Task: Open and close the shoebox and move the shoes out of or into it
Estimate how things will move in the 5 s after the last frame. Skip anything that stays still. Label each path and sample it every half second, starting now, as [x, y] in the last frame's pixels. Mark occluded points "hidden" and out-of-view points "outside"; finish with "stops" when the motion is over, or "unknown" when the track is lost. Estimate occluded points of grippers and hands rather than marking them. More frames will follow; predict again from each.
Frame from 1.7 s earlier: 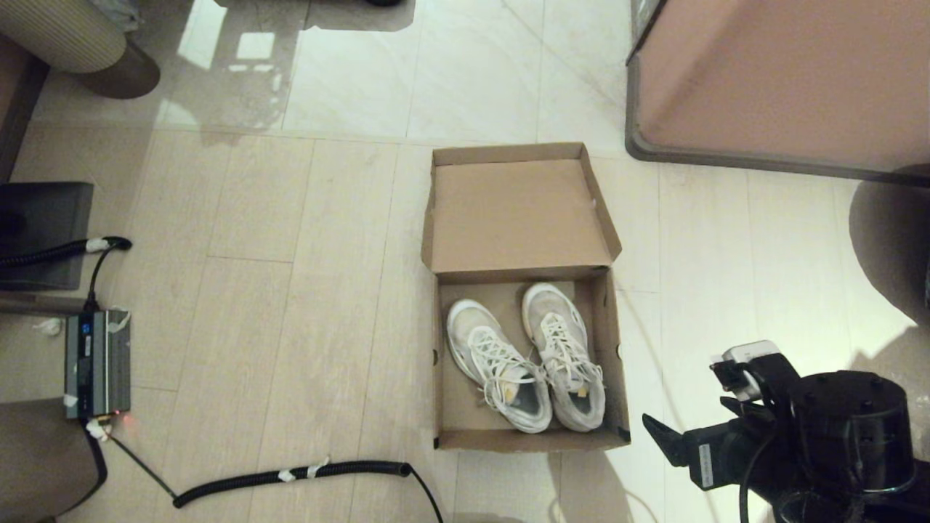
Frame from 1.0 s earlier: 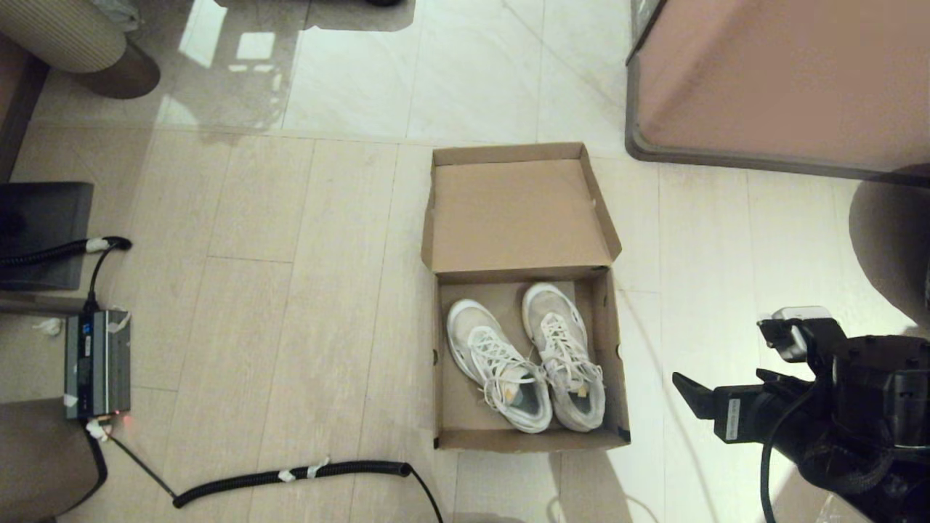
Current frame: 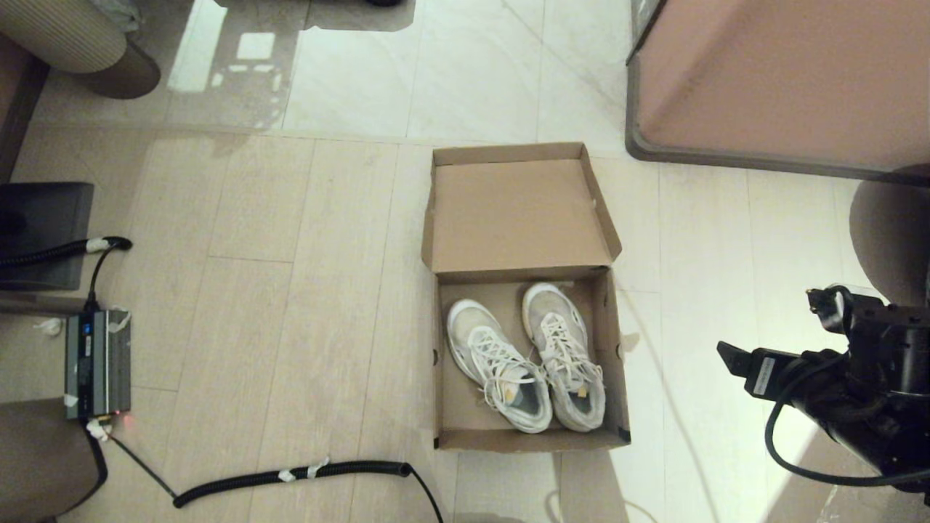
robot's right gripper: [772, 355] [864, 374] [892, 364] [821, 273] [749, 260] [699, 268] [668, 275] [648, 263] [644, 248] [628, 246] [613, 264]

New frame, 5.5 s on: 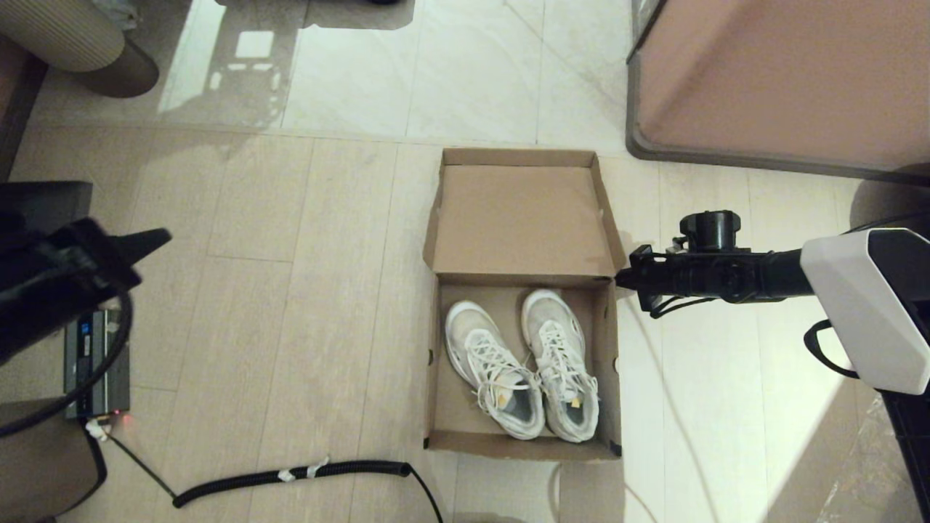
brown cardboard shoebox: [523, 304] [523, 305] [523, 305] [523, 305] [523, 305] [523, 305] [523, 305] [523, 307] [523, 318] stops
robot's left gripper: [142, 253] [304, 218] [356, 214] [405, 256] [425, 269] [436, 271] [436, 277] [439, 277] [441, 289] stops
robot's right gripper: [614, 275] [620, 272] [630, 266] [632, 266] [631, 273] [630, 281] [628, 279] [616, 277] [611, 289] [626, 277] [618, 260]

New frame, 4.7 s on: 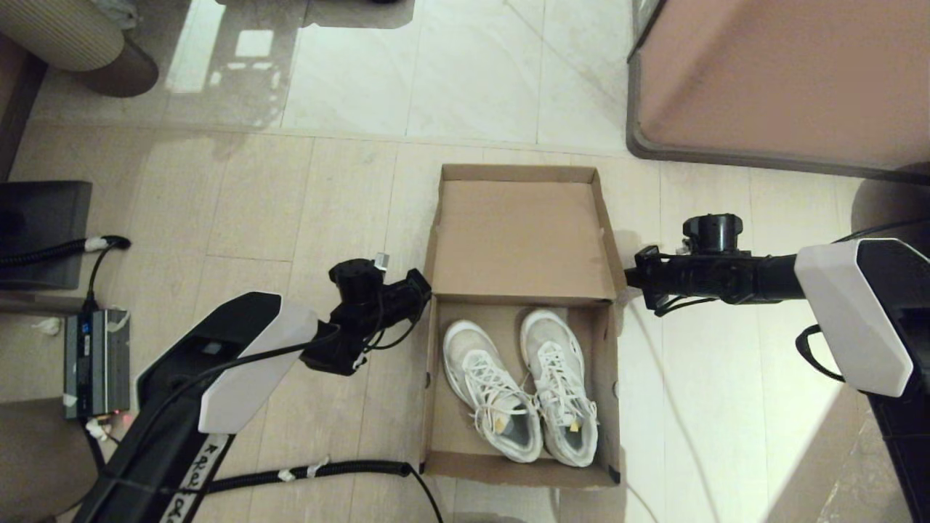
brown cardboard shoebox: [523, 324] [531, 323] [539, 309] [547, 294] [555, 282] [561, 285] [565, 289] [568, 305] [567, 348] [558, 381] [542, 392]
robot's left gripper: [442, 291] [452, 293] [453, 295] [451, 291] [448, 282] [440, 258] [423, 225] [413, 182] [469, 175] [518, 262] [493, 316]
robot's right gripper: [622, 274] [617, 248] [615, 236] [634, 232] [644, 223] [665, 211] [688, 189] [708, 195] [737, 241] [799, 294] [816, 257]

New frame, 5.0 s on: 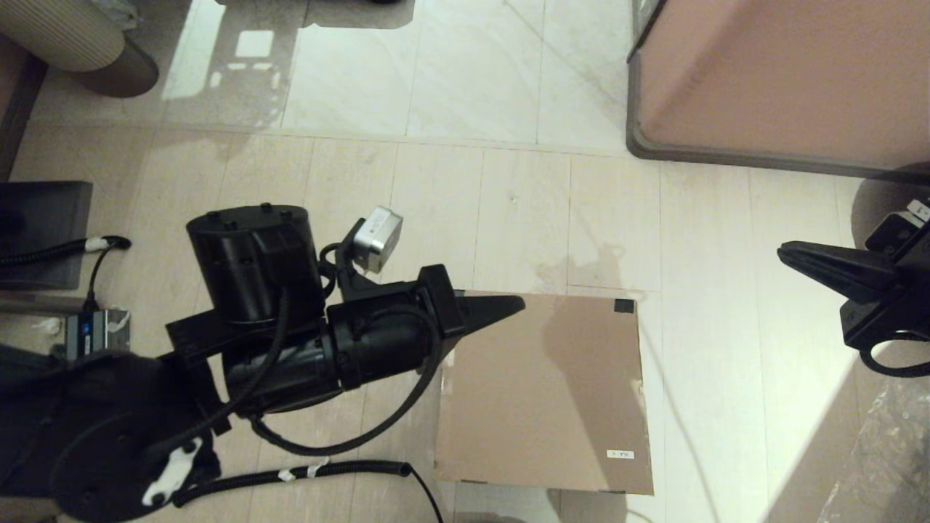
robot's left gripper: [493, 316] [387, 365] [157, 411] outside outside outside stops
robot's right gripper: [816, 257] [857, 286] [878, 319] [896, 334] [896, 335] [896, 334] [903, 339] [843, 439] outside outside outside

